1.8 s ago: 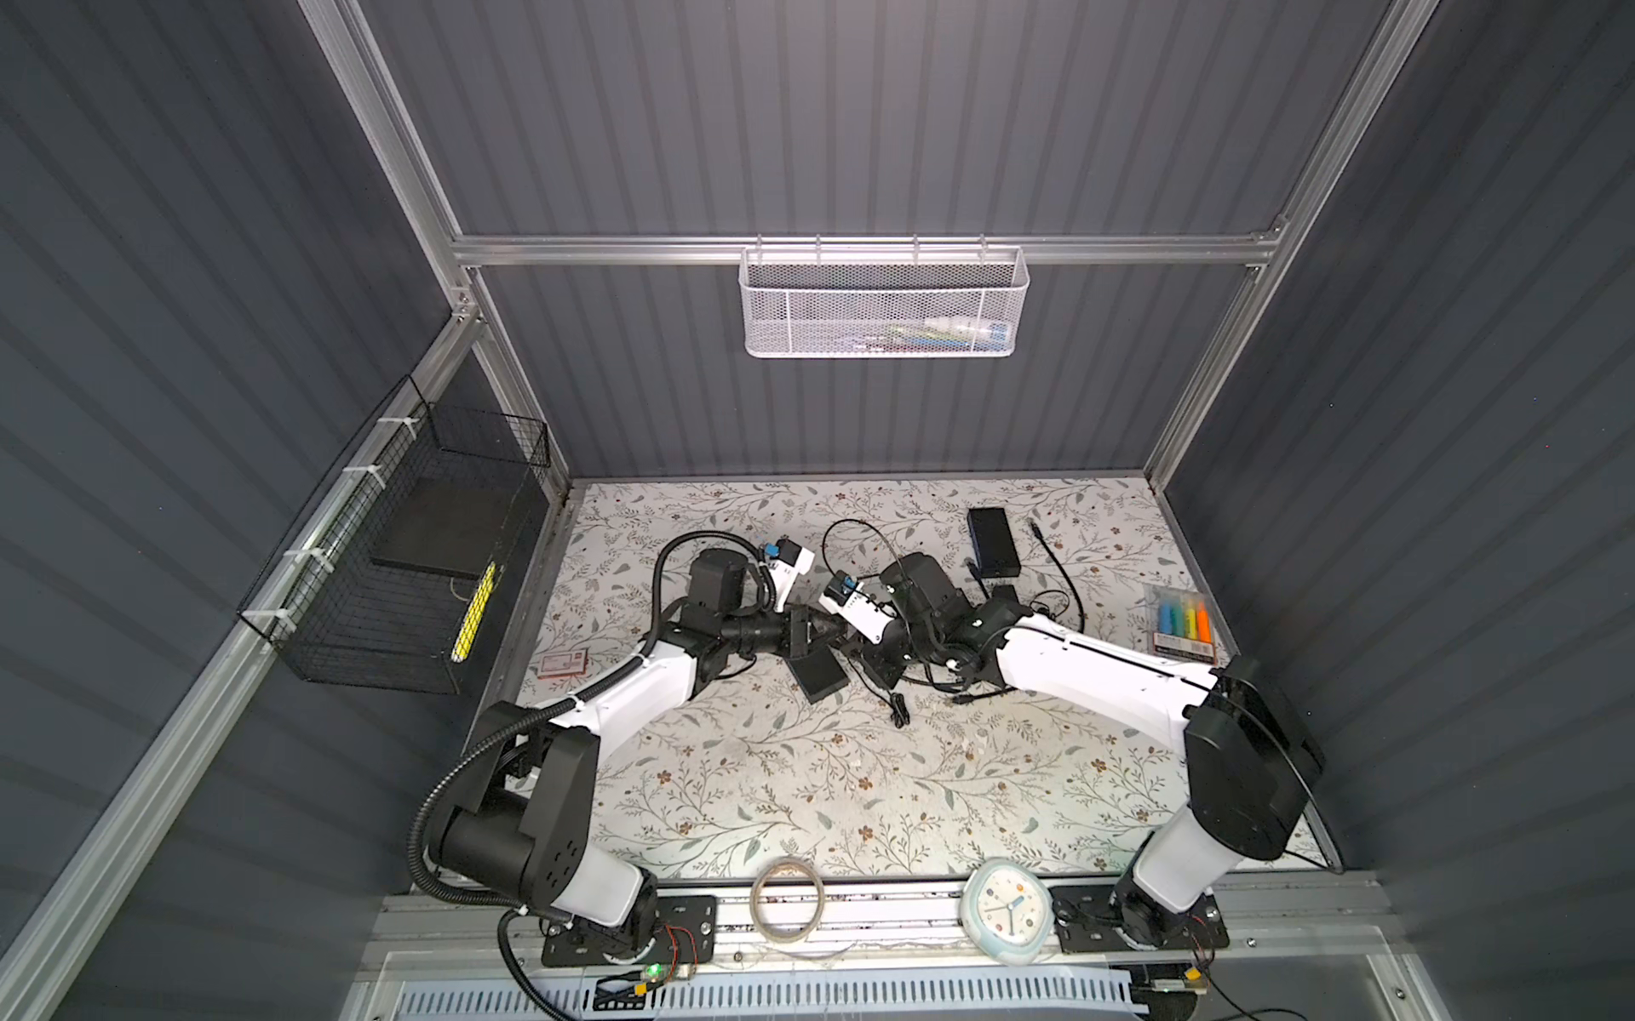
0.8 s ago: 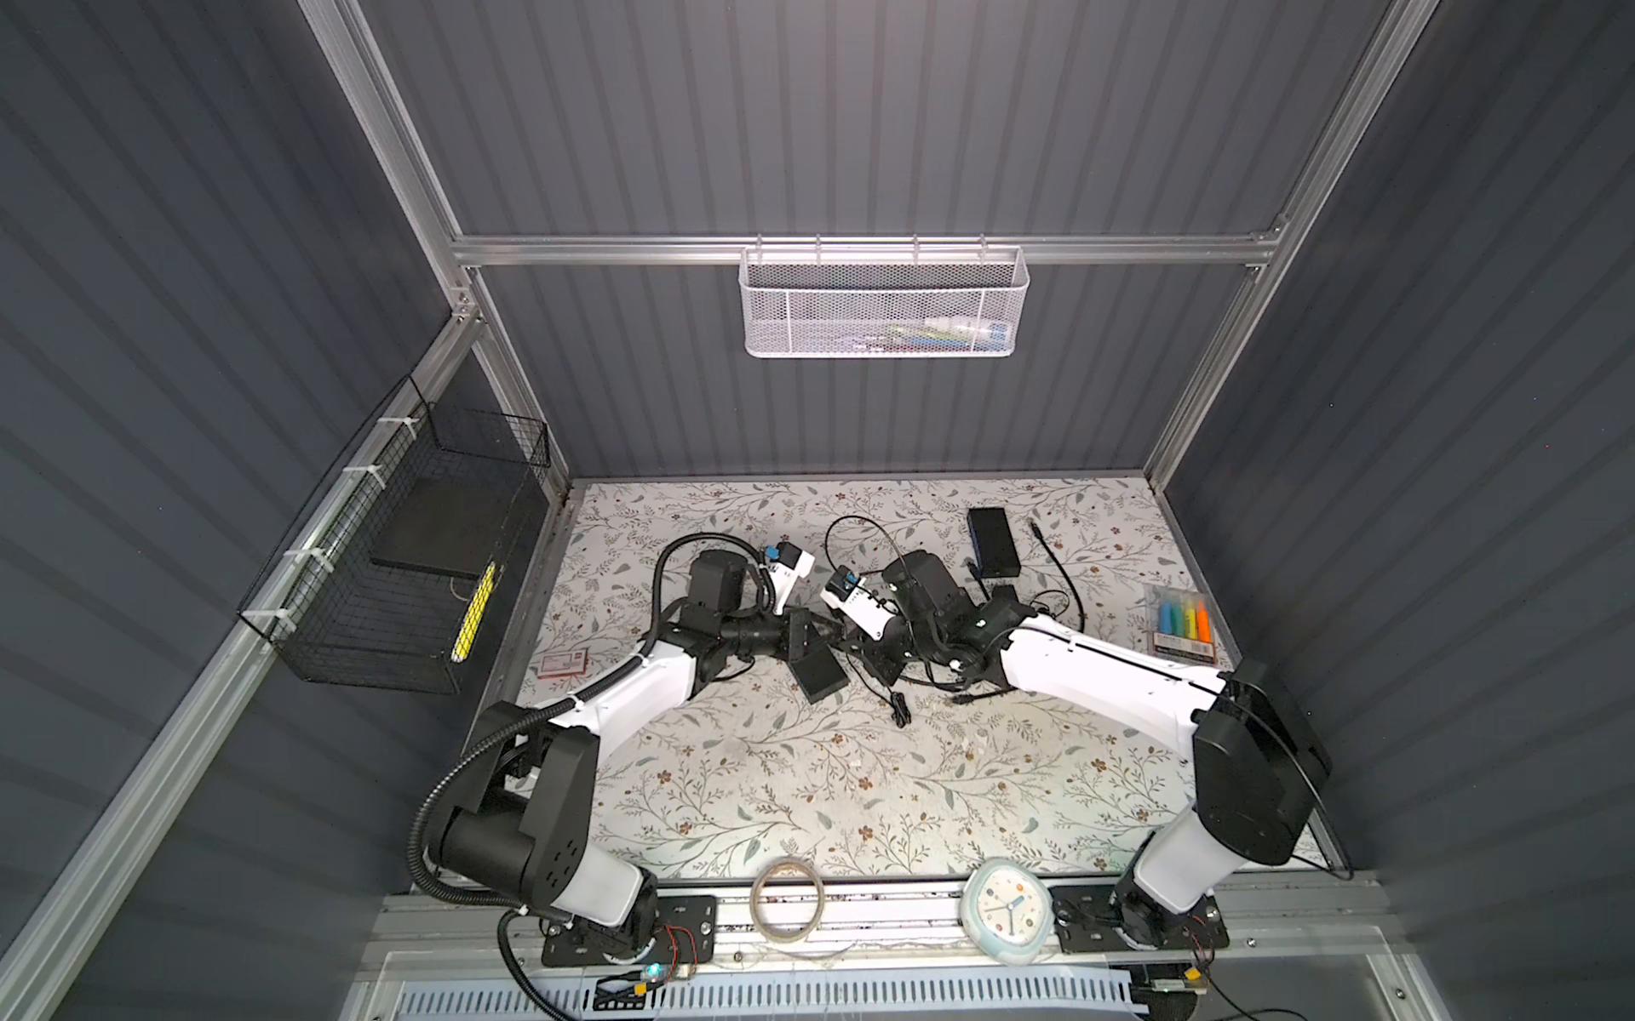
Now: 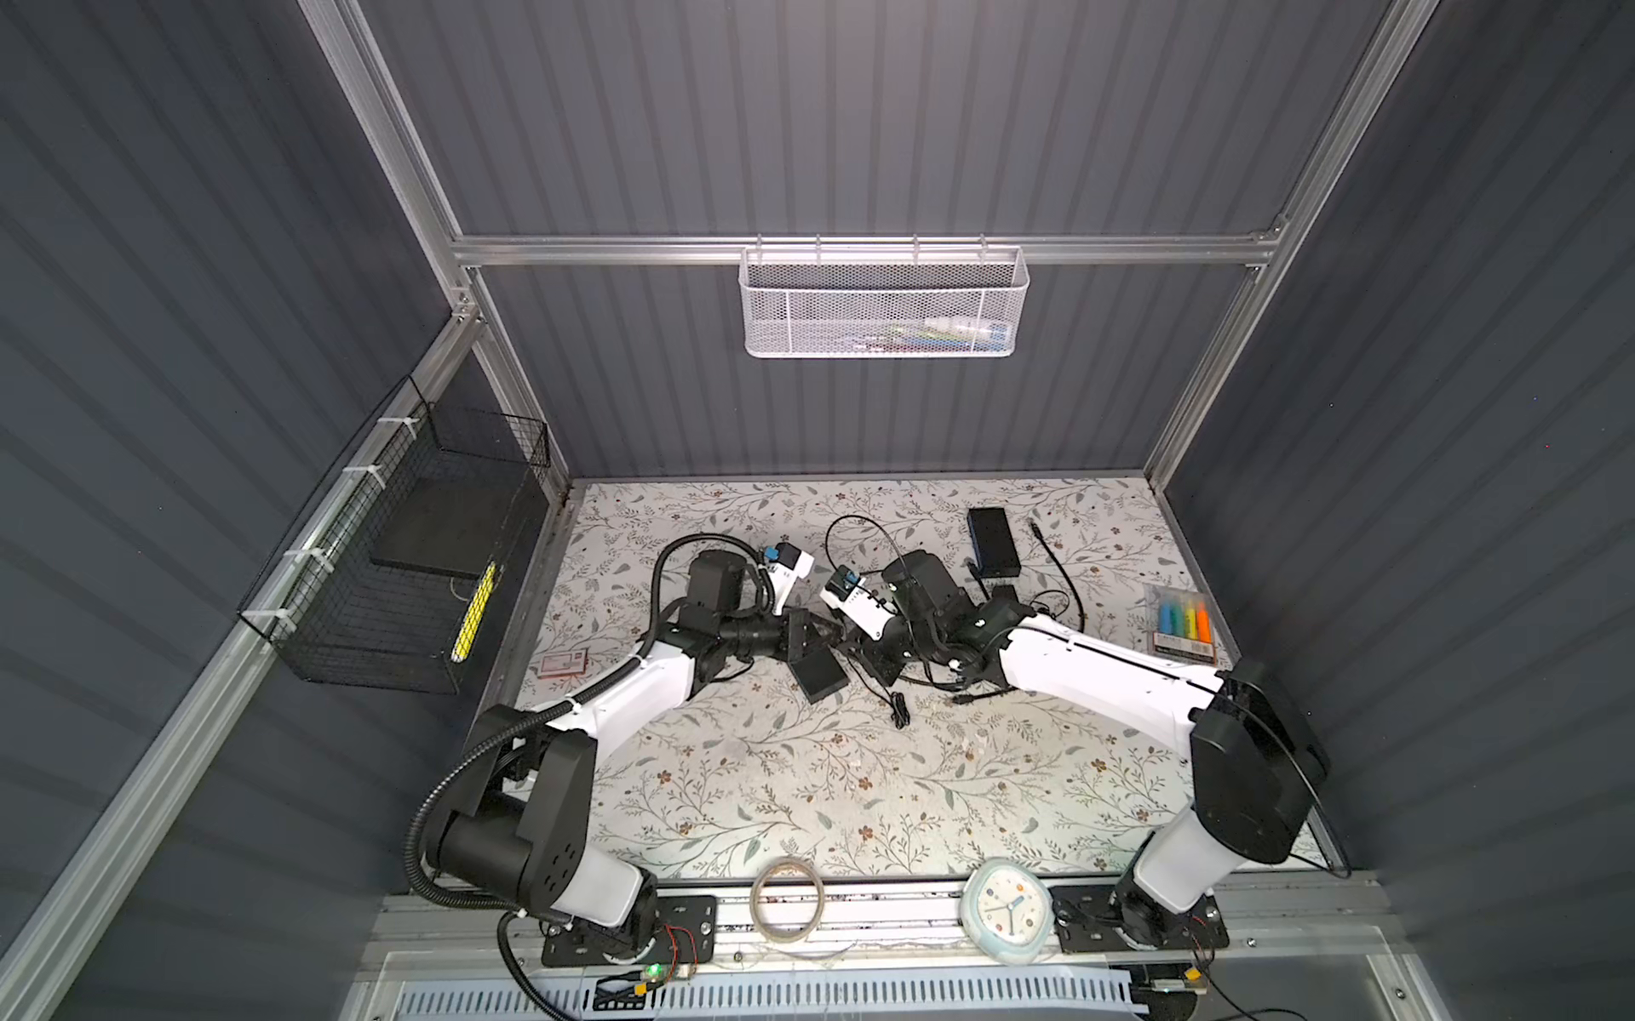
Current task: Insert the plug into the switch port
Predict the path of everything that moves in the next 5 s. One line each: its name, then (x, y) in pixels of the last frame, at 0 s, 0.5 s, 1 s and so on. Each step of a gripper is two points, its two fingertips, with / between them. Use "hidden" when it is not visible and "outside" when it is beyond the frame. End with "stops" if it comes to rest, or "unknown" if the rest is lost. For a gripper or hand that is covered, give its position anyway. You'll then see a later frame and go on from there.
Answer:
robot's left gripper: (840, 631)/(841, 632) (840, 631)/(841, 631) (840, 631)/(841, 631) (839, 631)/(841, 631) (769, 607)/(789, 605) stops
robot's right gripper: (842, 651)/(849, 640) (841, 648)/(846, 642) (840, 649)/(845, 643) (841, 649)/(844, 645) (861, 696)/(863, 693) (846, 710)/(849, 707) stops

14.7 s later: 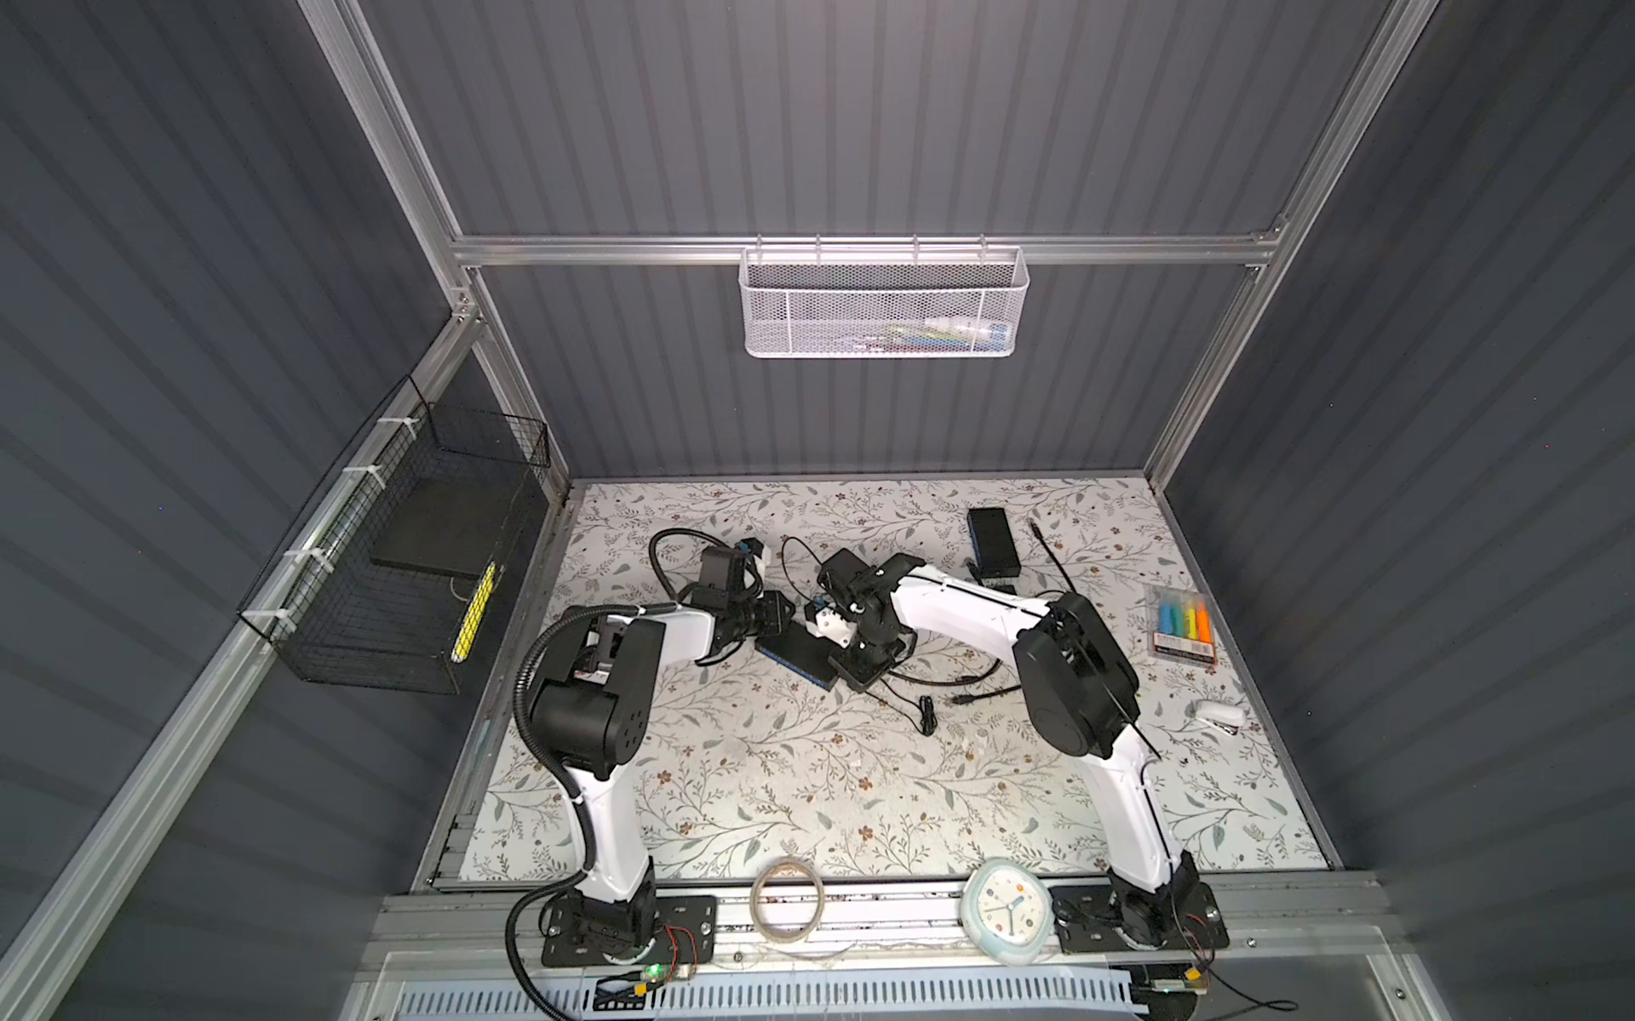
robot's left gripper: (783, 612)/(796, 611) (781, 611)/(795, 610) (782, 610)/(795, 609) (783, 609)/(797, 608) (787, 606)/(801, 605) (784, 608)/(798, 607) (726, 614)/(748, 608) (740, 596)/(766, 595) (749, 617)/(794, 628) (755, 629)/(803, 664) (776, 631)/(804, 687)
robot's right gripper: (851, 686)/(853, 685) (850, 685)/(851, 683) (849, 684)/(851, 682) (850, 683)/(851, 682) (852, 684)/(853, 683) (848, 686)/(853, 682) (881, 683)/(896, 670) (915, 697)/(930, 687) (892, 658)/(907, 647) (957, 616)/(980, 608) (963, 626)/(986, 619)

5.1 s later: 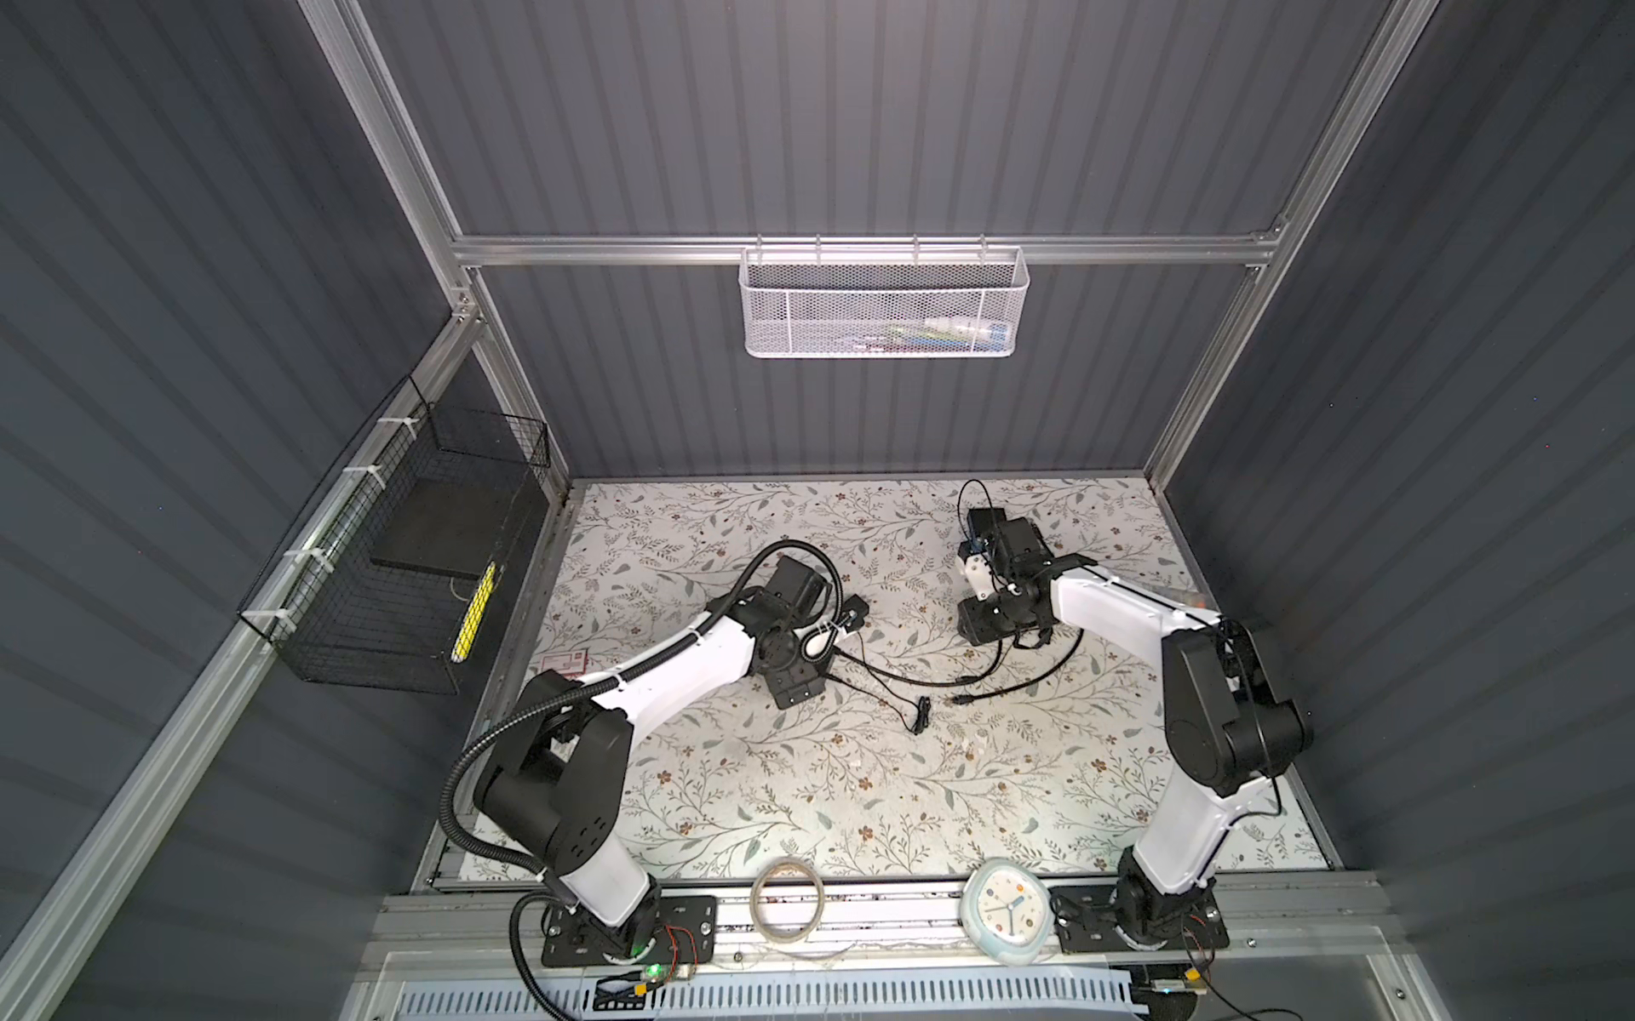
black network switch: (784, 659) (779, 664) (774, 669) (759, 659) (764, 635) stops
black ethernet cable with plug: (948, 682) (947, 682) (945, 682) (940, 682) (935, 682) (935, 682) (935, 682) (940, 687) (964, 689) (987, 677) (996, 687)
robot's left gripper: (780, 628)/(804, 686) (800, 637)/(809, 695) (800, 648)/(805, 691) (764, 636)/(782, 673) (753, 617)/(779, 651) (735, 569)/(775, 601) (707, 563)/(758, 579) (703, 565)/(755, 579) (705, 566)/(758, 579) (714, 566)/(765, 576) (719, 578)/(767, 584)
robot's right gripper: (961, 632)/(984, 625) (959, 630)/(981, 623) (959, 633)/(979, 627) (948, 637)/(966, 631) (922, 656)/(937, 647) (872, 668)/(881, 659) (874, 671)/(880, 664) (871, 671)/(874, 667) (893, 665)/(893, 664) (913, 654)/(913, 653) (932, 677)/(933, 676)

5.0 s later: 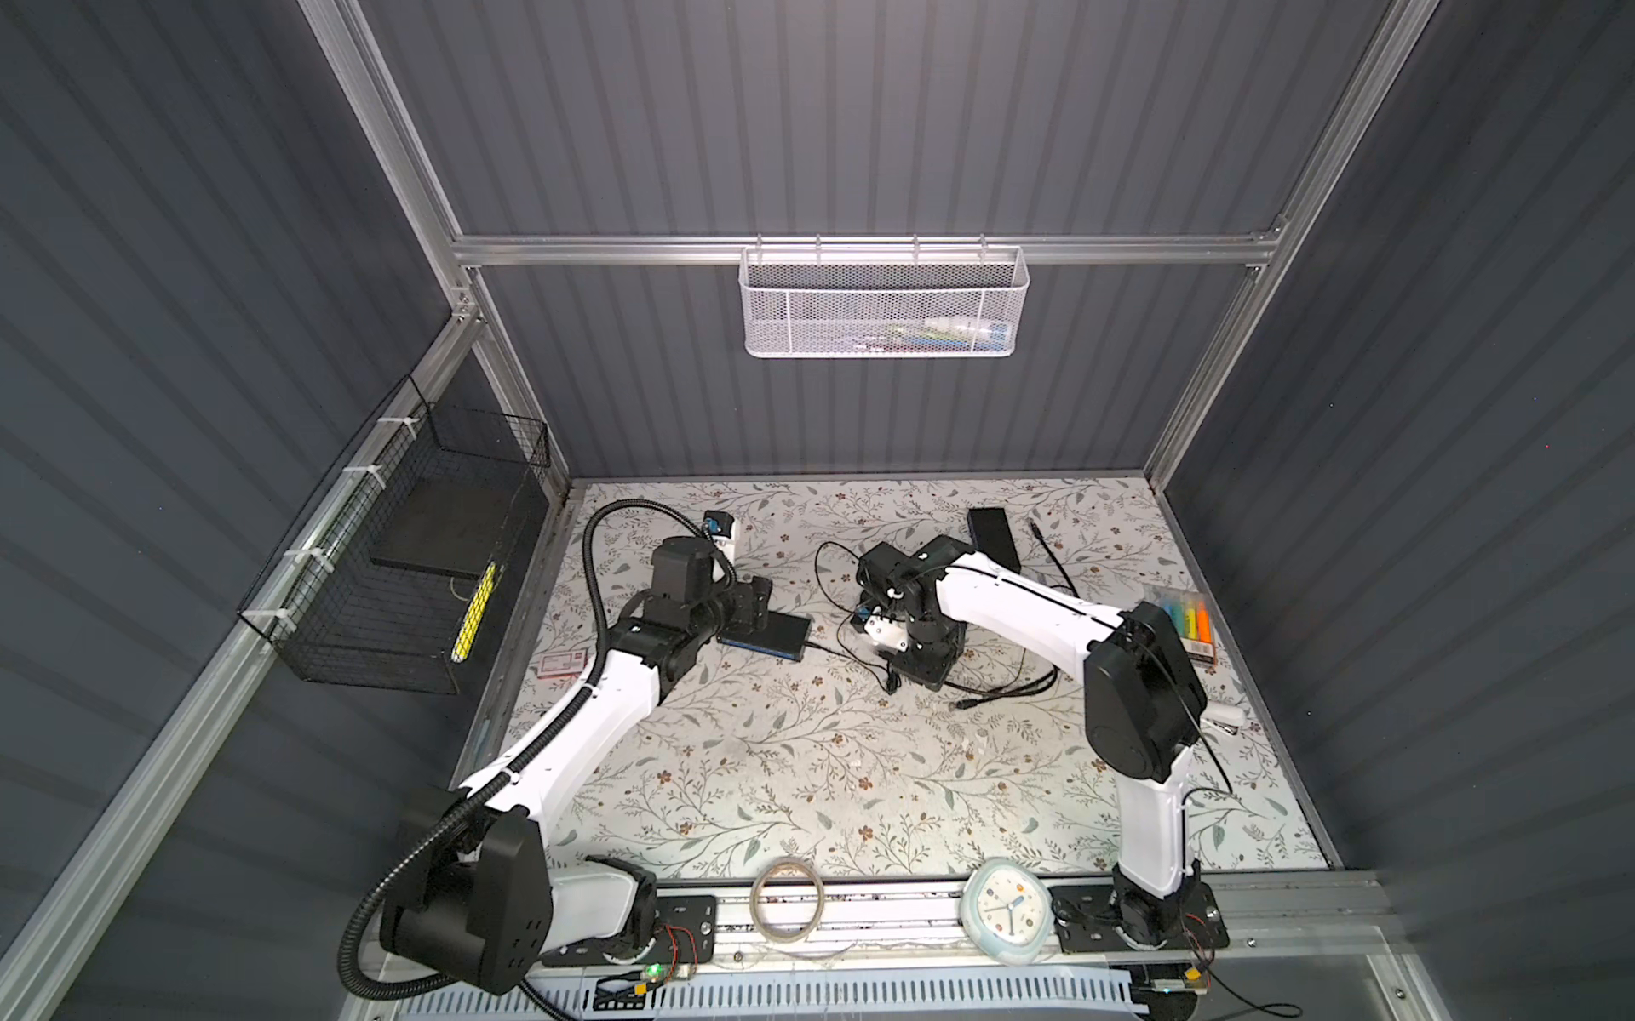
black ethernet cable with plug: (996, 687) (983, 689) (969, 692) (957, 694) (950, 690) (945, 697) (944, 706) (943, 709) (943, 710) (949, 711) (960, 712)
robot's left gripper: (719, 578)/(767, 584) (742, 577)/(787, 583) (797, 585)/(833, 592) (860, 620)/(890, 630) (883, 628)/(901, 634) (891, 628)/(897, 630) (889, 634)/(892, 635) (884, 635)/(887, 636) (884, 635)/(887, 636) (882, 637)/(887, 638) (745, 569)/(787, 568)
robot's right gripper: (932, 677)/(933, 676) (917, 604)/(918, 603) (934, 578)/(936, 577) (885, 590)/(886, 590) (879, 579)/(880, 579) (882, 579)/(894, 576) (902, 551)/(916, 546) (873, 591)/(889, 584) (862, 590)/(875, 584) stops

